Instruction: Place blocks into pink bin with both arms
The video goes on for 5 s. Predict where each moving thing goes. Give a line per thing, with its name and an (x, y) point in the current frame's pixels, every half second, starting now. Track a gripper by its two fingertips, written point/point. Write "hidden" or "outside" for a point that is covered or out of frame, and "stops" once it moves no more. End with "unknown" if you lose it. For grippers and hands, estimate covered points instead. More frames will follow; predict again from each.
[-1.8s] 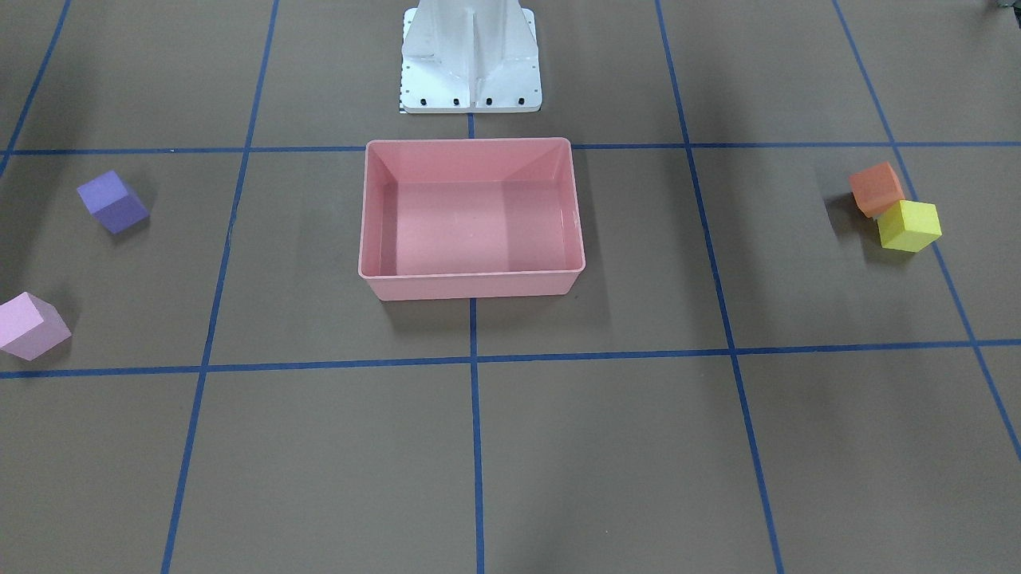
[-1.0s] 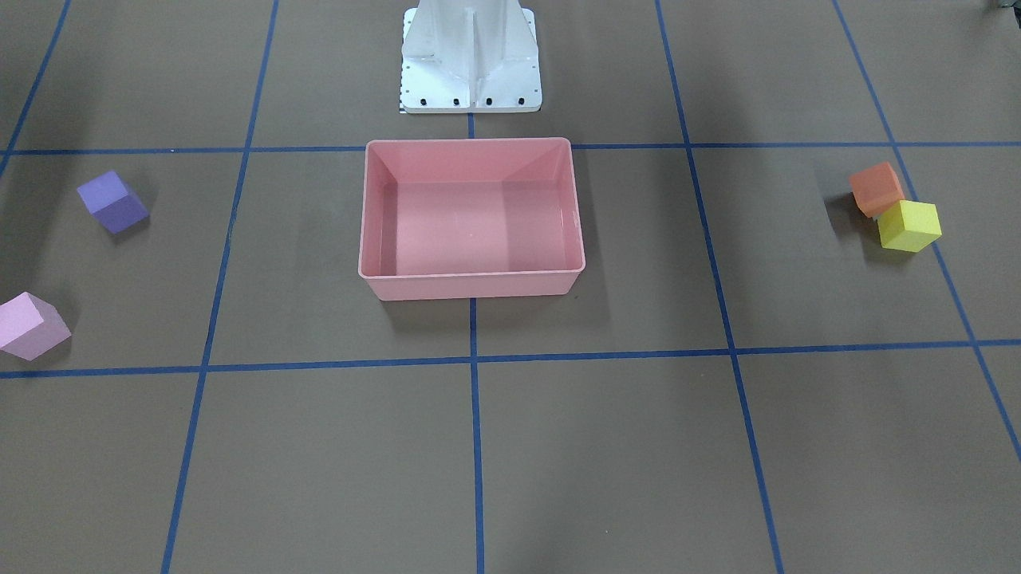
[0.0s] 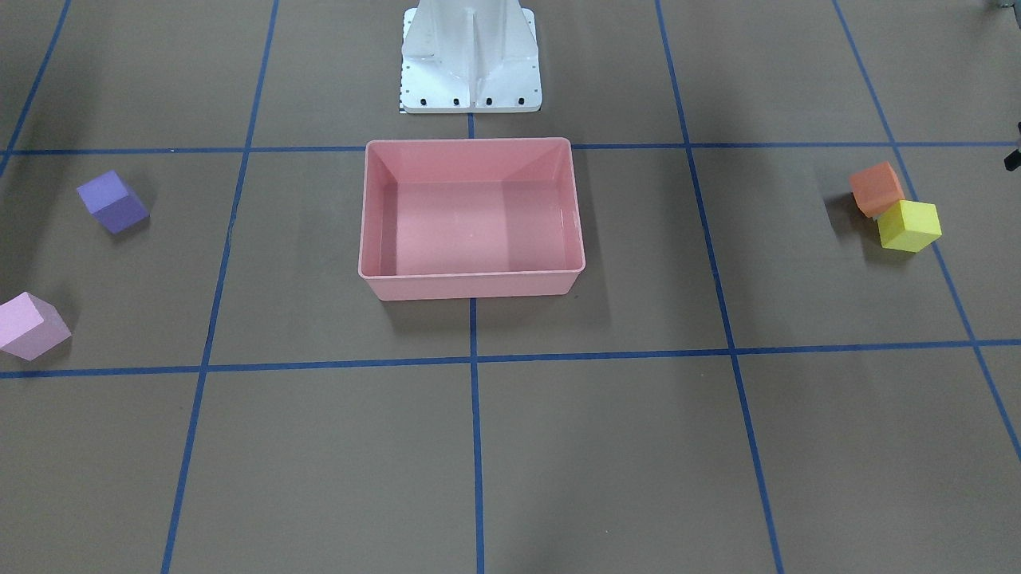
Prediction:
yellow block: (909, 226) (909, 226) (910, 227) (910, 227) (911, 228) (879, 217) (844, 204) (718, 194) (527, 153) (451, 194) (438, 212)
orange block: (876, 190) (876, 190) (876, 190) (876, 190) (876, 190) hidden hidden (855, 191) stops
robot's left gripper: outside/(980, 173) (1008, 206)/(951, 194) (969, 226)/(916, 214) (949, 230)/(898, 217) (931, 235)/(893, 225) (922, 226)/(891, 215) (870, 210)/(835, 200) (693, 194)/(660, 186) (534, 153)/(498, 146) (499, 150)/(446, 142) (502, 154)/(445, 146)
robot's right gripper: outside outside outside outside outside outside outside outside outside outside (8, 276)/outside

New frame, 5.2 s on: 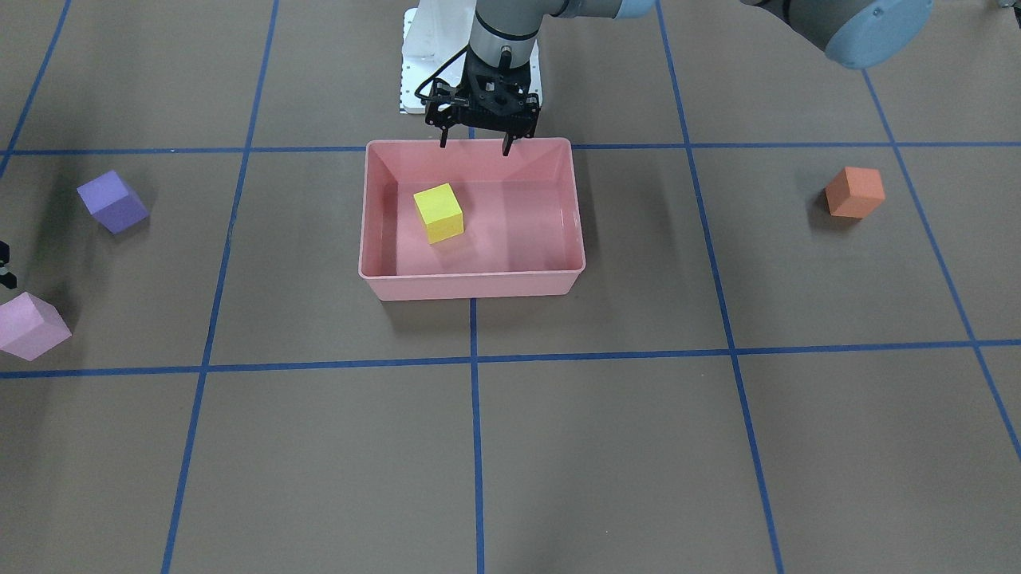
light pink block: (30, 325) (30, 325) (41, 328) (89, 313) (168, 283) (246, 253) (337, 212) (422, 178) (465, 184) (508, 190) (542, 195)
robot's left gripper: (502, 156)/(446, 148) (503, 158)/(446, 151) (503, 158)/(447, 151) (536, 160)/(479, 148) (665, 181)/(607, 165) (817, 206)/(754, 185) (940, 225)/(874, 199) (998, 239)/(937, 212) (1005, 240)/(946, 214) (997, 223)/(939, 207) (943, 206)/(891, 196)
robot's right gripper: (24, 289)/outside (51, 298)/outside (62, 316)/(18, 334) (85, 315)/(44, 327) (145, 281)/(106, 287) (267, 252)/(229, 253) (367, 211)/(329, 207) (454, 183)/(413, 176) (505, 174)/(448, 162) (447, 181)/(387, 171) (361, 191)/(296, 187)

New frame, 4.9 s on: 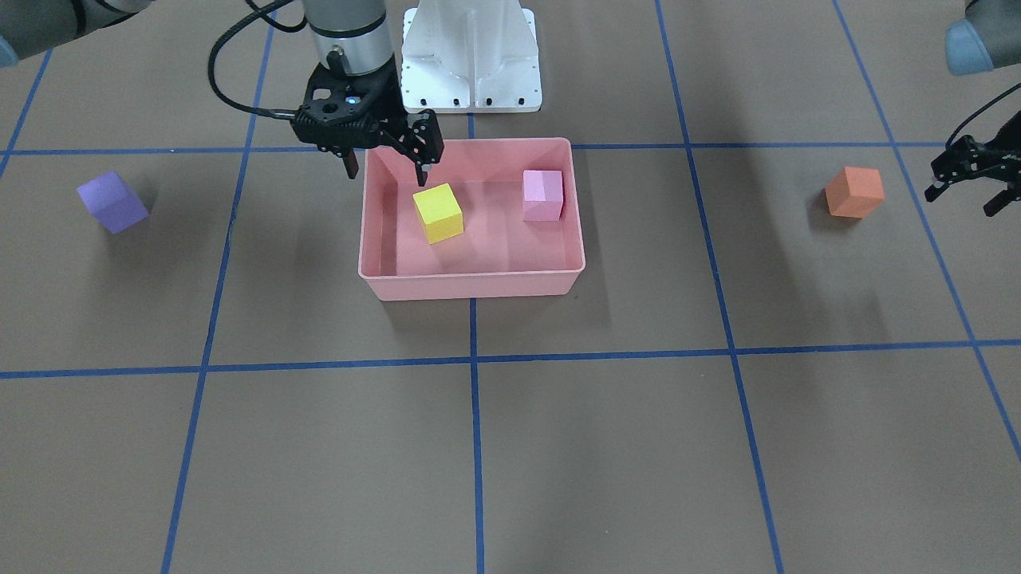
orange block: (855, 191) (855, 191) (854, 192) (845, 189) (814, 174) (726, 169) (607, 168) (509, 188) (498, 234) (490, 238) (490, 238)
robot's left gripper: (953, 208)/(900, 197) (912, 199)/(863, 190) (882, 196)/(835, 186) (869, 202)/(835, 196) (839, 188)/(811, 179) (754, 178)/(725, 168) (617, 166)/(584, 156) (531, 168)/(480, 160) stops
robot's right gripper: (377, 190)/(312, 185) (295, 200)/(225, 201) (193, 210)/(117, 218) (108, 210)/(29, 224) (29, 204)/outside (15, 221)/outside (28, 227)/outside (59, 225)/outside (91, 200)/(31, 219) (115, 185)/(58, 203) (130, 181)/(75, 200)

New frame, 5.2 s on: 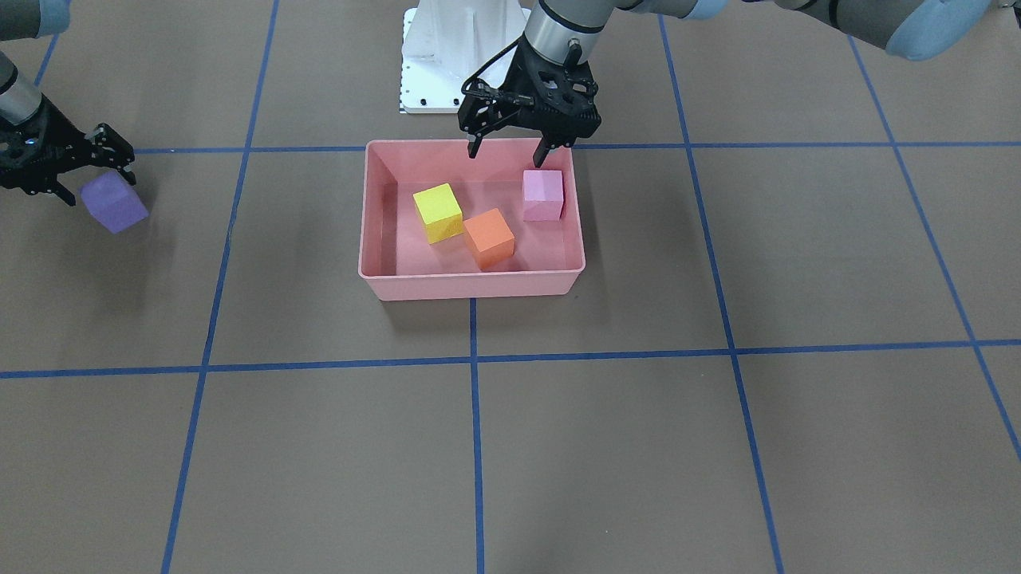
purple block: (113, 201) (114, 202) (125, 204) (164, 205) (228, 202) (292, 198) (337, 217) (378, 240) (404, 255) stops
robot's left gripper: (533, 165)/(474, 156) (533, 164)/(473, 155) (556, 167)/(496, 156) (675, 183)/(614, 165) (861, 220)/(792, 195) outside/(972, 201) outside outside outside outside outside
robot's right gripper: (133, 181)/(79, 199) (137, 184)/(85, 201) (142, 192)/(107, 203) (173, 197)/(139, 207) (223, 204)/(188, 210) (294, 197)/(258, 198) (392, 188)/(353, 185) (402, 198)/(342, 192) (291, 237)/(222, 235) (80, 271)/outside outside

